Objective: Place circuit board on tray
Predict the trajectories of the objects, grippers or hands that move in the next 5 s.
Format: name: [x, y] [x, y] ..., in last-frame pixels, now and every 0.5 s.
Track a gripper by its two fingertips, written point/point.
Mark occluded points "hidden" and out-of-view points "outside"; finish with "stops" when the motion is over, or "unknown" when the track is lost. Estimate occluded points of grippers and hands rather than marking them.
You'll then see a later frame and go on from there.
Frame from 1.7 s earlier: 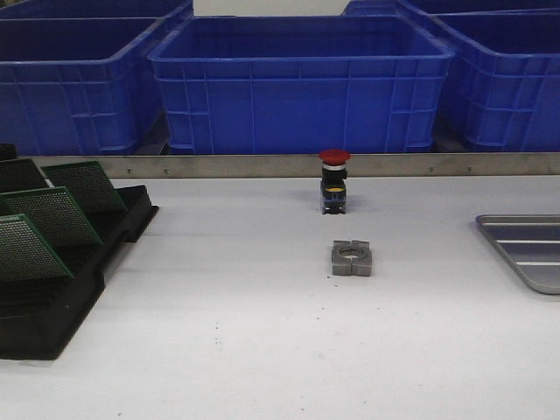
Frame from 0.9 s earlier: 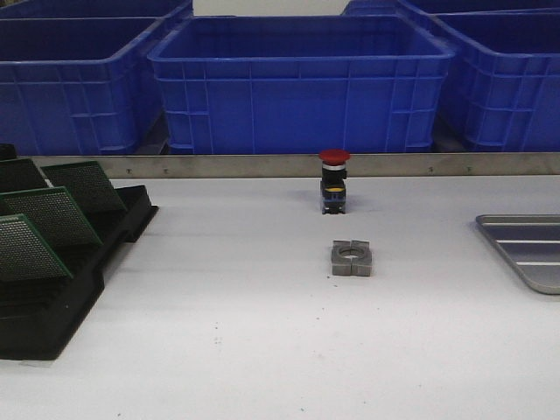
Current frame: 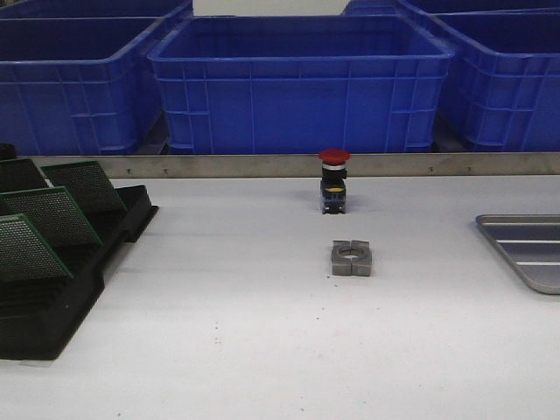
green perforated circuit board: hidden hidden hidden hidden hidden [78, 167] [210, 158] [257, 203] stops
robot's left gripper: outside outside outside outside outside [91, 79]/[91, 79] [250, 156]/[250, 155] [274, 175]/[274, 175] stops
robot's right gripper: outside outside outside outside outside outside outside outside outside [518, 178]/[548, 182] [320, 183]/[339, 187]

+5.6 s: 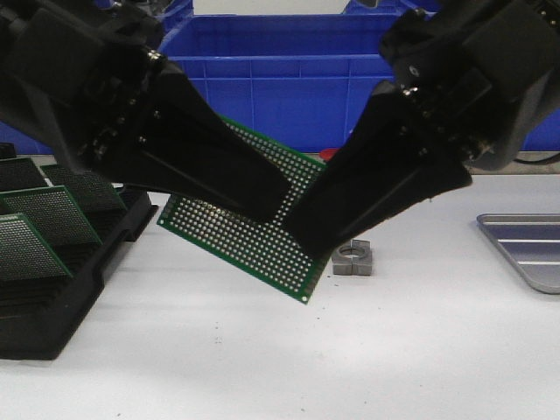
green perforated circuit board: [257, 208] [326, 210] [473, 173] [520, 207] [536, 251] stops
green perforated circuit board: [14, 249] [14, 249] [14, 249] [14, 249] [14, 249] [14, 249] [14, 249] [9, 247] [118, 175] [270, 87] [299, 89]
robot's left gripper: [270, 179]/[277, 175] [238, 77]/[251, 52] [222, 66]/[233, 41] [221, 66]/[233, 42] [158, 132]/[148, 149] [56, 191]/[17, 229] [33, 215]/outside [34, 240]/[32, 242] [135, 145]/[135, 145] [283, 48]/[283, 48] [323, 46]/[323, 46]
robot's right gripper: [304, 209]/[304, 209] [354, 225]/[354, 225] [501, 167]/[502, 168] [531, 202]/[558, 212] [545, 121]/outside [547, 111]/outside [542, 113]/outside [538, 115]/outside [527, 76]/outside [439, 104]/[448, 99] [341, 91]/[350, 96]

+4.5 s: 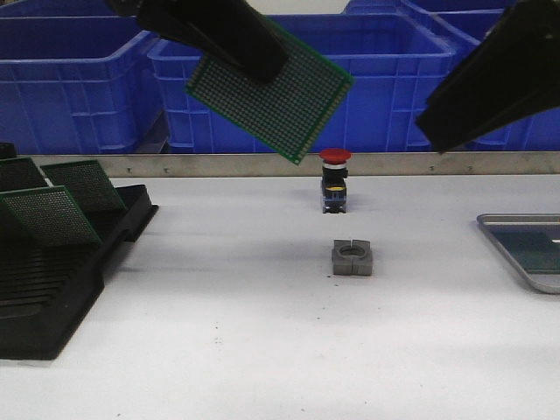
green perforated circuit board: [270, 87] [299, 89] [318, 144] [456, 170] [518, 198] [558, 226] [558, 245] stops
robot's left gripper: [283, 48]/[283, 48] [323, 46]/[323, 46] [320, 46]/[328, 41] [319, 44]/[330, 40] [319, 44]/[330, 40] [319, 44]/[330, 40] [321, 44]/[328, 41] [229, 1]/[229, 1] outside outside outside
robot's right gripper: [439, 104]/[448, 99] [341, 91]/[350, 96] [362, 143]/[363, 143] [475, 198]/[476, 198] outside outside outside outside outside outside outside

